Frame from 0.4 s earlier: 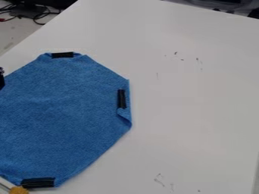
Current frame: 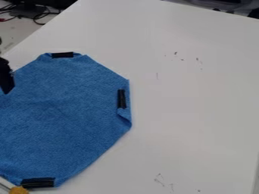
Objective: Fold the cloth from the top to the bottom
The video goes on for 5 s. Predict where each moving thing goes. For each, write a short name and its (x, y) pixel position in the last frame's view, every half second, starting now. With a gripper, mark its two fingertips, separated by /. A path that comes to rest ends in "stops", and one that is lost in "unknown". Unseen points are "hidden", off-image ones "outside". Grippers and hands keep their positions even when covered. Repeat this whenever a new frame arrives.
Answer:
blue cloth with black tape strips: (57, 115) (57, 115) (57, 115) (56, 115) (56, 113) (55, 109) (60, 108) (61, 103) (59, 104) (59, 115) (59, 122)
black robot gripper: (0, 86)/(6, 94) (21, 67)/(31, 74) (41, 47)/(56, 54) (52, 44)/(67, 50) (57, 51)/(69, 55) (60, 51)/(65, 53) (71, 49)/(76, 51) (66, 37)/(71, 38) (43, 45)/(51, 47) (32, 76)/(46, 81) (25, 94)/(43, 101)

